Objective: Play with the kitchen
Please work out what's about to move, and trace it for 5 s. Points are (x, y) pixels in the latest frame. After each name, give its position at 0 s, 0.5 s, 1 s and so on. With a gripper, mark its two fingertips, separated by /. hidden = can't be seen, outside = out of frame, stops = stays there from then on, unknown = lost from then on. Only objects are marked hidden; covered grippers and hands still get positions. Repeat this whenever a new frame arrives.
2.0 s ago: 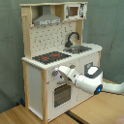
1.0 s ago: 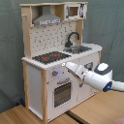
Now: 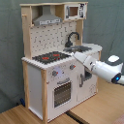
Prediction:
white robot gripper: (71, 54)/(79, 60) (74, 46)/(82, 52) (75, 48)/(83, 53) (75, 55)/(83, 60) (75, 62)/(82, 67) (73, 65)/(79, 69) (71, 64)/(78, 69) (71, 64)/(77, 69) (71, 63)/(77, 69) (71, 63)/(77, 70) (71, 63)/(76, 70)

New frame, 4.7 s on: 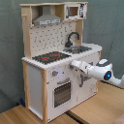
white robot gripper: (71, 63)/(76, 70) (71, 64)/(75, 70) (71, 64)/(74, 69) (71, 65)/(73, 68) (70, 66)/(74, 68) (70, 66)/(74, 67) (70, 67)/(74, 67) (70, 68)/(74, 66) (70, 69)/(74, 66) (69, 70)/(75, 65) (69, 70)/(76, 65)

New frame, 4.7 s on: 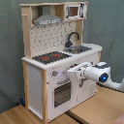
white robot gripper: (69, 70)/(76, 65) (68, 70)/(76, 66) (68, 69)/(77, 66) (68, 70)/(77, 68) (70, 72)/(79, 71) (73, 75)/(82, 74) (76, 77)/(84, 76) (76, 77)/(84, 79) (77, 77)/(84, 81) (77, 76)/(83, 82) (78, 75)/(83, 83)

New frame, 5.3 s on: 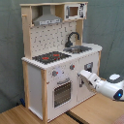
white oven door with window: (62, 95) (62, 95) (62, 95) (62, 95) (62, 95) (62, 95) (62, 95) (62, 95) (62, 95) (63, 95) (65, 97)
white robot gripper: (78, 74)/(82, 83) (78, 74)/(81, 84) (78, 73)/(81, 84) (78, 75)/(79, 86) (76, 77)/(77, 87) (74, 76)/(74, 87) (71, 76)/(72, 87) (68, 76)/(70, 87) (68, 77)/(69, 84) (69, 80)/(69, 82) (71, 82)/(72, 84)

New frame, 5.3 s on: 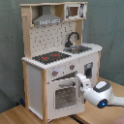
white robot gripper: (73, 83)/(73, 85) (75, 85)/(75, 87) (75, 85)/(75, 89) (75, 82)/(76, 90) (76, 77)/(77, 89) (79, 71)/(79, 82) (80, 65)/(80, 77) (80, 62)/(81, 74) (80, 59)/(83, 70) (82, 55)/(87, 66) (83, 51)/(89, 61)

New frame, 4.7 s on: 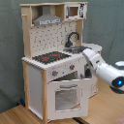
white robot gripper: (82, 53)/(88, 64) (84, 49)/(90, 59) (85, 47)/(92, 56) (86, 47)/(93, 55) (84, 49)/(93, 57) (83, 52)/(92, 59) (83, 55)/(93, 61) (82, 59)/(93, 63) (80, 63)/(92, 66) (79, 65)/(90, 68) (77, 68)/(88, 70)

